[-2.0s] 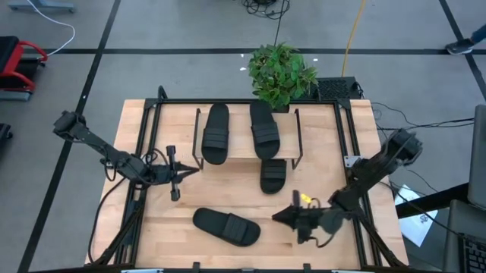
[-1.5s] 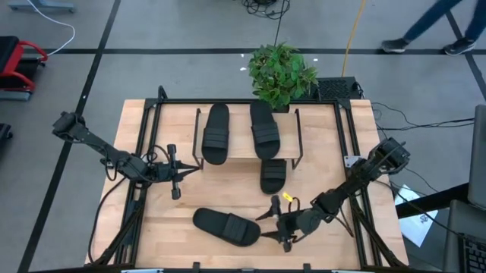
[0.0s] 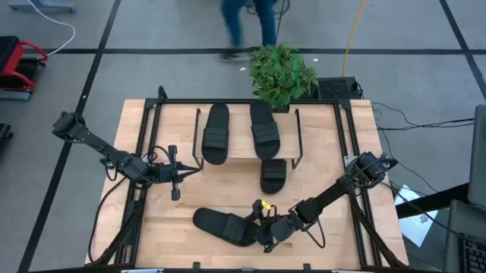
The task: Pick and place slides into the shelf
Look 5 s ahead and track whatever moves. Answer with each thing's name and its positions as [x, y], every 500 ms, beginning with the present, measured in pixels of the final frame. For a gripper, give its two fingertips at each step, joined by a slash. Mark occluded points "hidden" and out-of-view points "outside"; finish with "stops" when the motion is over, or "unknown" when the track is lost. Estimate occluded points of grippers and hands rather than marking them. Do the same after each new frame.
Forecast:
black slide sandal: [226, 227] [224, 226] [217, 225] [217, 225] [215, 224] [215, 225] [214, 223] [217, 222] [226, 215] [235, 208] [237, 194]
robot's left gripper: [200, 170]/[200, 170] [200, 170]/[200, 170] [200, 170]/[200, 170] [202, 195]/[202, 195] [208, 212]/[208, 212] [209, 215]/[209, 215] [218, 222]/[218, 222] [221, 220]/[221, 220] [211, 216]/[211, 217] [206, 204]/[206, 205] [207, 203]/[207, 204]
robot's right gripper: [244, 234]/[240, 221] [244, 234]/[240, 222] [234, 225]/[232, 213] [232, 224]/[231, 213] [231, 223]/[229, 211] [231, 224]/[229, 212] [230, 222]/[227, 210] [229, 218]/[228, 213] [237, 211]/[236, 211] [251, 199]/[251, 199] [255, 191]/[255, 191]

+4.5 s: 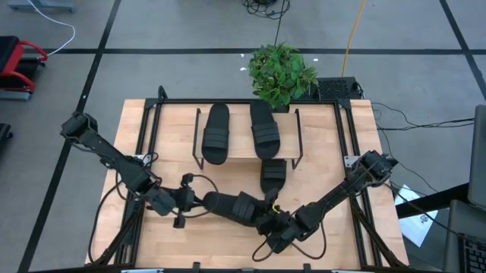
black slide sandal: [235, 208] [237, 194] [240, 184] [239, 184] [237, 189] [235, 191] [235, 191] [235, 191] [235, 191] [235, 190] [230, 187]
robot's left gripper: [206, 204]/[206, 205] [207, 203]/[207, 204] [207, 203]/[207, 204] [207, 203]/[207, 203] [206, 204]/[206, 205] [206, 206]/[206, 207] [222, 213]/[222, 213] [243, 206]/[243, 206] [249, 211]/[250, 217] [249, 193]/[250, 211] [239, 186]/[242, 201]
robot's right gripper: [251, 199]/[251, 199] [255, 191]/[255, 191] [256, 180]/[256, 180] [257, 185]/[257, 185] [249, 201]/[250, 195] [249, 209]/[250, 200] [256, 208]/[256, 206] [275, 188]/[275, 187] [290, 184]/[290, 184] stops

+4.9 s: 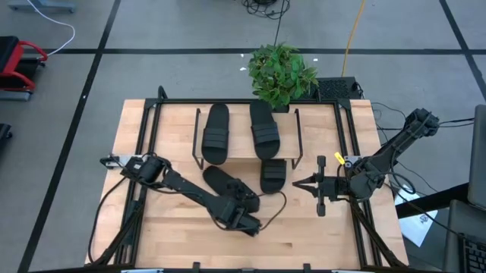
black slide sandal: [231, 188] [226, 185] [226, 184] [226, 184] [226, 184] [226, 184] [226, 184] [226, 184] [226, 188] [229, 205] [224, 209]
robot's left gripper: [243, 188]/[246, 204] [236, 186]/[238, 197] [235, 203]/[235, 204] [229, 198]/[229, 201] [217, 204]/[218, 208] [212, 197]/[212, 201] [210, 188]/[211, 197] [217, 184]/[219, 200] [228, 188]/[230, 198] [228, 223]/[228, 223] [221, 222]/[220, 222]
robot's right gripper: [293, 184]/[293, 183] [293, 184]/[293, 183] [293, 184]/[293, 183] [293, 184]/[293, 183] [293, 184]/[293, 184] [291, 180]/[291, 180] [289, 175]/[289, 175] [288, 174]/[288, 173] [288, 176]/[288, 175] stops

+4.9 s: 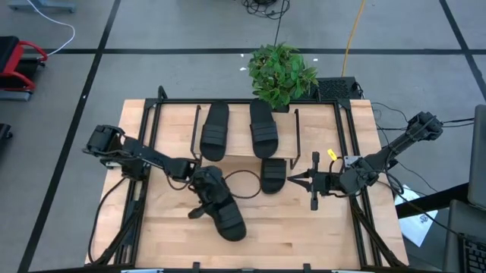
black slide sandal: [224, 210] [226, 207] [229, 205] [230, 205] [234, 209] [234, 209] [234, 209] [234, 209] [234, 209] [232, 201] [231, 196]
robot's left gripper: [221, 222]/[221, 222] [223, 218]/[223, 218] [229, 211]/[226, 216] [233, 205]/[225, 218] [233, 206]/[226, 221] [226, 228]/[226, 234] [238, 226]/[237, 231] [236, 218]/[233, 233] [240, 210]/[236, 224] [237, 202]/[235, 216] [235, 194]/[233, 208]
robot's right gripper: [288, 178]/[288, 178] [288, 178]/[288, 178] [288, 178]/[288, 178] [288, 178]/[288, 178] [288, 180]/[288, 180] [287, 181]/[287, 181] [288, 189]/[288, 188] stops

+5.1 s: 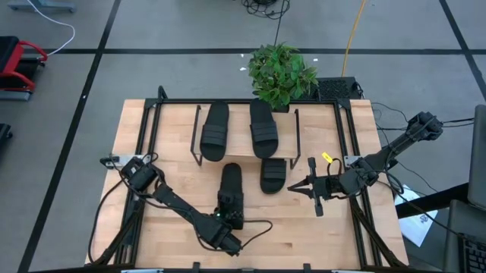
black slide sandal: [231, 195] [229, 193] [235, 179] [235, 166] stops
robot's left gripper: [233, 195]/[232, 207] [231, 201]/[231, 202] [236, 183]/[236, 183] [236, 170]/[236, 170] [234, 172]/[235, 179] [234, 176]/[235, 191] [223, 215]/[223, 216] [232, 222]/[232, 222] [233, 212]/[233, 212] [233, 200]/[233, 200] [231, 204]/[231, 204]

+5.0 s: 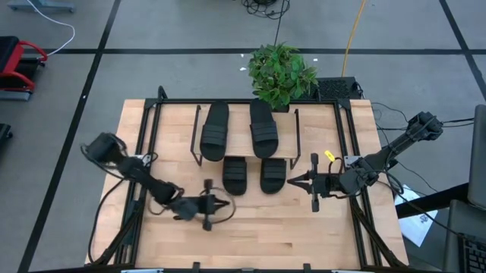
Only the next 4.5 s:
wooden shelf with black metal legs: [246, 134] [246, 134] [246, 134] [246, 134] [246, 134] [247, 135] [249, 135] [249, 137] [248, 141] [247, 144]
robot's left gripper: [231, 204]/[231, 204] [203, 168]/[203, 168] [185, 135]/[185, 135] [186, 132]/[186, 132] [190, 141]/[190, 141] [192, 144]/[192, 144] [194, 147]/[194, 147] [198, 149]/[198, 149] [201, 156]/[201, 156] [202, 159]/[202, 159]
robot's right gripper: [287, 181]/[287, 181] [294, 169]/[294, 169] [307, 142]/[307, 142] [310, 138]/[310, 138] [309, 139]/[309, 139] [305, 146]/[305, 146] [300, 147]/[300, 147] [297, 148]/[297, 148] [296, 152]/[296, 152] [296, 159]/[296, 159]

